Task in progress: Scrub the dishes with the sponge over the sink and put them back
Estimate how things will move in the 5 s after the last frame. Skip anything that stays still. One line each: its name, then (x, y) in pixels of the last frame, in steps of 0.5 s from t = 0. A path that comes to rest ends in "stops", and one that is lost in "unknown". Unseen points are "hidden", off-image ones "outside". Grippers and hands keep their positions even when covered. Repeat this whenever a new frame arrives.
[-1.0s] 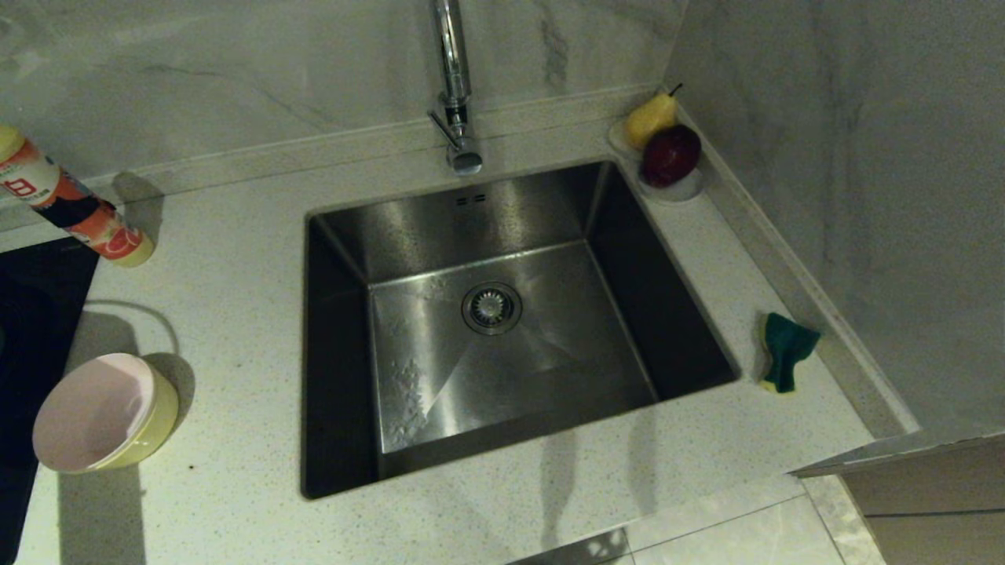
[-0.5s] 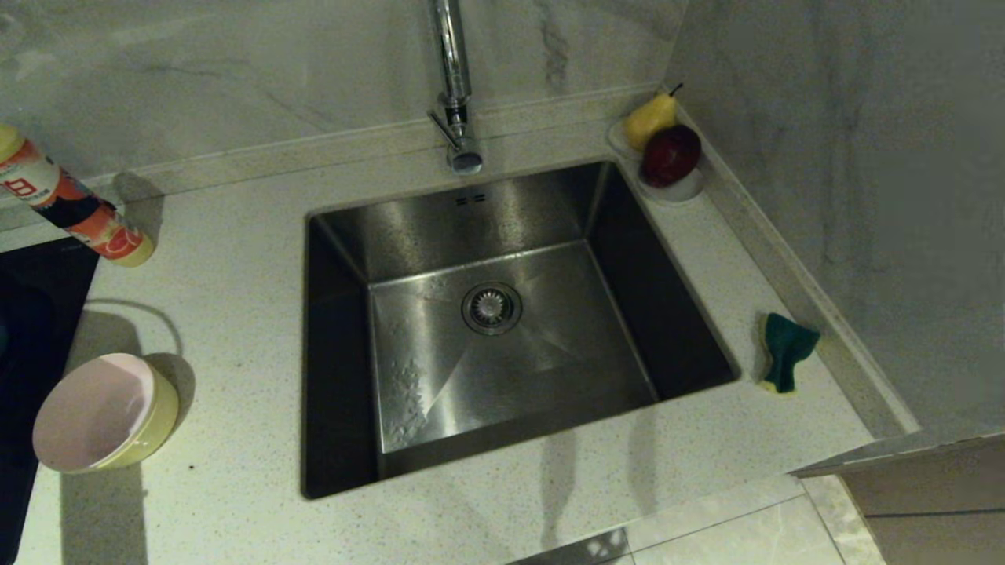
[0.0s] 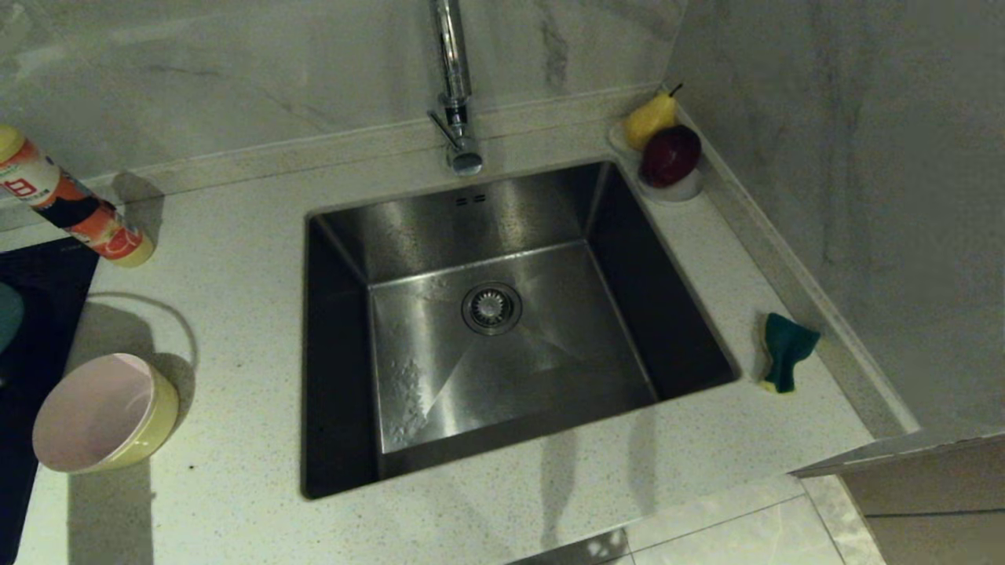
teal bowl: (0, 331) (0, 315) (24, 325) (64, 348) (68, 356) (71, 362) (71, 376) (69, 393) (68, 410) (70, 424) (77, 427)

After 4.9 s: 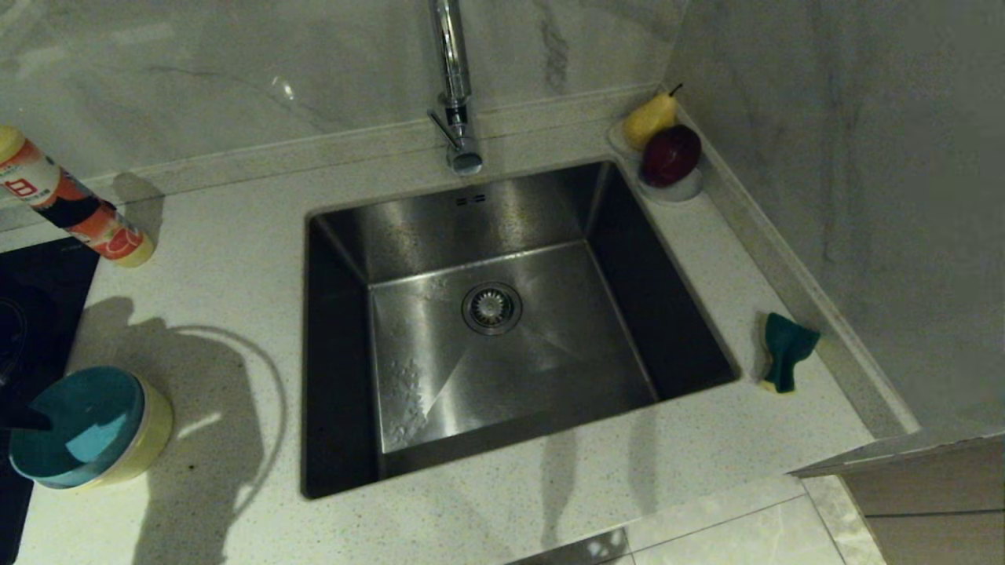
robot's left gripper: outside outside outside (86, 209) (75, 205) outside outside outside outside outside outside

